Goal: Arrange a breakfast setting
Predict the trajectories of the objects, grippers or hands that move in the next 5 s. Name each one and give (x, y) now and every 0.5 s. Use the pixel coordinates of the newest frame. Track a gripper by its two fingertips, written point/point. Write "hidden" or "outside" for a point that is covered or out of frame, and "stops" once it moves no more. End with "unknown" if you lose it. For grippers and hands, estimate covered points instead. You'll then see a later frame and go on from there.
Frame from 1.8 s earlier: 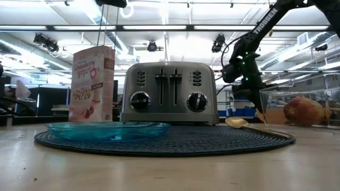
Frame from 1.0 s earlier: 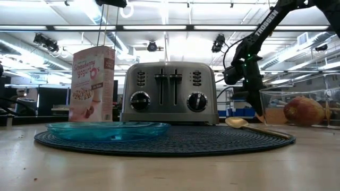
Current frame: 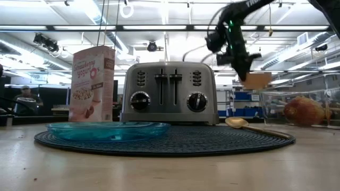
orange patterned bowl: (256, 81) (241, 44) (246, 13) (202, 28) (189, 60) (177, 91) (172, 106) (172, 109) (172, 111) stops
translucent blue plate: (108, 132) (108, 132) (108, 132) (108, 132) (108, 132) (108, 132) (106, 132) (103, 132) (100, 132) (98, 132) (95, 133)
robot's right gripper: (244, 82)/(245, 82) (220, 44)/(221, 44) outside (202, 11)/(201, 13) (210, 76)/(209, 76) (195, 107)/(194, 106) (196, 110)/(194, 109) (201, 111)/(198, 110) (193, 105)/(184, 104) (181, 73)/(168, 72) (97, 45)/(96, 43)

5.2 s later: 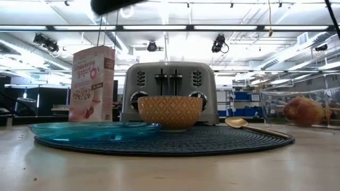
orange patterned bowl: (170, 113) (170, 113) (170, 113) (170, 113) (164, 113) (161, 113) (161, 113) (161, 113) (161, 113) (162, 113) (164, 112)
translucent blue plate: (95, 133) (95, 133) (95, 133) (93, 133) (76, 133) (60, 135) (53, 135) (52, 135) (52, 135) (47, 140) (45, 146)
dark round woven placemat: (165, 140) (165, 140) (165, 140) (165, 140) (156, 141) (151, 142) (151, 142) (151, 142) (151, 142) (153, 149) (159, 156)
gold spoon: (254, 128) (254, 128) (254, 128) (254, 128) (249, 129) (247, 129) (247, 129) (247, 129) (247, 129) (254, 131) (263, 132)
robot's left gripper: outside (75, 13)/(68, 4) (106, 102)/(105, 102) (98, 134)/(98, 134) (80, 133)/(79, 134) (64, 134)/(63, 135) (59, 120)/(59, 120) (65, 52)/(56, 50) outside outside outside
robot's right gripper: (95, 8)/(96, 12) outside outside outside outside outside outside (183, 36)/(183, 36) (176, 123)/(176, 123) (196, 154)/(196, 154) (222, 164)/(222, 164)

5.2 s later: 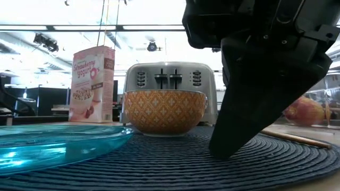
orange patterned bowl: (165, 112) (166, 112) (168, 112) (172, 112) (178, 112) (177, 112) (177, 112) (181, 112) (184, 113) stops
translucent blue plate: (45, 147) (56, 148) (69, 148) (76, 152) (85, 159) (77, 158) (77, 158) (75, 153) (73, 150) (70, 148) (68, 147)
dark round woven placemat: (162, 159) (164, 155) (166, 150) (174, 155) (185, 161) (183, 161) (183, 161) (186, 159) (187, 157) stops
gold spoon: (267, 133) (262, 131) (255, 129) (261, 130) (271, 131) (270, 131) (270, 131) (277, 131) (281, 132) (283, 132) (284, 133)
robot's left gripper: outside outside outside outside outside (72, 36)/(70, 30) (81, 115)/(79, 115) (93, 130)/(91, 131) (106, 126)/(105, 127) (110, 112)/(110, 112) (92, 79)/(92, 77)
robot's right gripper: (224, 166)/(224, 166) (229, 157)/(229, 157) (225, 108)/(225, 108) (246, 149)/(246, 149) (263, 152)/(263, 152) (258, 105)/(258, 105) outside (336, 150)/(336, 150) (304, 126)/(304, 126) (248, 39)/(248, 39) (173, 83)/(173, 83)

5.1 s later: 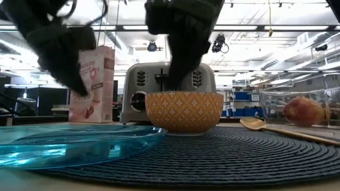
orange patterned bowl: (184, 113) (188, 113) (192, 113) stops
slice of toast: hidden hidden hidden hidden hidden hidden hidden hidden hidden (165, 58) (158, 30)
robot's left gripper: (88, 95)/(87, 94) (88, 130)/(87, 130) (88, 134)/(88, 134) (88, 134)/(88, 134) (95, 114)/(95, 112) (96, 63)/(96, 53) (101, 61)/(102, 52) (106, 36)/(105, 23) (104, 17)/(102, 3) (98, 6)/outside outside
robot's right gripper: (170, 89)/(170, 89) (156, 96)/(156, 96) (153, 98)/(153, 98) (152, 72)/(152, 72) (152, 29)/(157, 31) (160, 59)/(169, 62) (160, 63)/(168, 67) (162, 68)/(168, 70) (163, 66)/(164, 67) (164, 57)/(164, 58) (167, 17)/(167, 17)

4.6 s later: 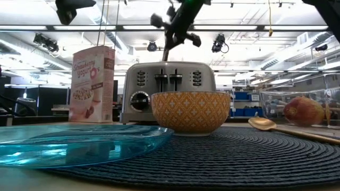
slice of toast: (165, 58) (156, 23) (150, 2) hidden (54, 20) (63, 71) (64, 123) (61, 144) stops
robot's left gripper: (96, 4)/outside outside outside outside (64, 8)/outside (43, 17)/outside (43, 16)/outside outside outside stops
robot's right gripper: (165, 51)/(165, 52) (165, 7)/(166, 7) outside outside outside (71, 46)/(70, 44) (74, 78)/(67, 63) (71, 42)/(67, 29) outside outside outside

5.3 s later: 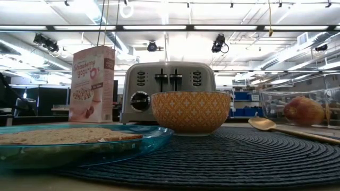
translucent red cup: hidden hidden hidden hidden hidden hidden hidden (17, 48) (87, 62) (134, 80) (147, 89)
robot's left gripper: outside outside outside outside outside outside outside outside (75, 40)/(74, 40) (129, 63)/(129, 62) (141, 81)/(141, 81)

